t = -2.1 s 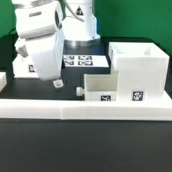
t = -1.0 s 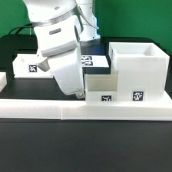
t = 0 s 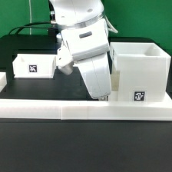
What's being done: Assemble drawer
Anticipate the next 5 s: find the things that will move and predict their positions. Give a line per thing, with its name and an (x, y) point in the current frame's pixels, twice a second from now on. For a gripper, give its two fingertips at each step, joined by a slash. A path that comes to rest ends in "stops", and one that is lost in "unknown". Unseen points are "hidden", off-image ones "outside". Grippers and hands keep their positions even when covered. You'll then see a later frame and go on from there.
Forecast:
gripper: (101, 98)/(97, 82) (105, 100)/(99, 84) (105, 99)/(97, 82) (81, 96)/(74, 80) (62, 76)/(60, 65) (65, 74)/(65, 64) (59, 72)/(62, 63) (47, 64)/(63, 56) (42, 57)/(64, 52) (41, 58)/(65, 55) (43, 60)/(66, 58)

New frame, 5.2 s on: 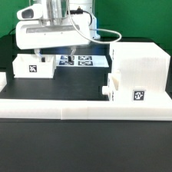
white drawer with knob and side rails: (34, 66) (34, 66) (35, 66) (39, 65) (44, 63) (51, 63) (59, 64) (69, 65) (76, 65) (81, 67) (86, 69)
gripper: (45, 64)/(67, 62) (45, 68)/(67, 67) (47, 68)/(61, 67) (53, 67)/(54, 67) (59, 64)/(60, 64) (69, 59)/(71, 59) (71, 62)/(72, 61) (72, 61)/(73, 61) (72, 62)/(72, 61) (72, 63)/(72, 62) (78, 66)/(78, 66)

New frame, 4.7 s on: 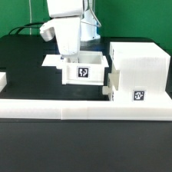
white drawer housing: (140, 73) (140, 73) (140, 73) (140, 73) (140, 73) (140, 73) (140, 73) (137, 72) (133, 71) (139, 71) (137, 71)
white drawer with knob: (129, 89) (129, 89) (129, 89) (129, 89) (129, 89) (129, 89) (129, 89) (127, 88) (124, 88) (129, 88) (127, 88)
white drawer with knob and side rails: (83, 68) (88, 70) (92, 72) (93, 72) (94, 73) (101, 74) (102, 74) (101, 73) (97, 73) (102, 74) (101, 74)
gripper: (73, 64)/(73, 63) (79, 67)/(79, 66) (82, 69)/(82, 68) (84, 69)/(84, 68) (84, 69)/(84, 68) (90, 71)/(89, 70) (90, 71)/(89, 71) (88, 71)/(88, 71) (84, 72)/(84, 71) (90, 73)/(90, 72) (88, 73)/(88, 72)

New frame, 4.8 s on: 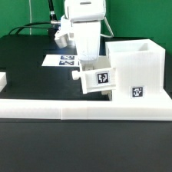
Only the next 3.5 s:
white drawer housing: (136, 70) (138, 73) (138, 73) (138, 73) (138, 73) (138, 73) (140, 73) (140, 73)
white drawer with knob and side rails: (101, 74) (102, 74) (102, 74) (102, 74) (102, 74) (102, 74) (113, 73) (128, 73)
gripper: (88, 73)/(88, 72) (89, 70)/(88, 65) (82, 49)/(80, 42) (68, 43)/(65, 34) (59, 60)/(56, 50) (64, 73)/(62, 60) (79, 75)/(78, 61) (95, 78)/(93, 64)

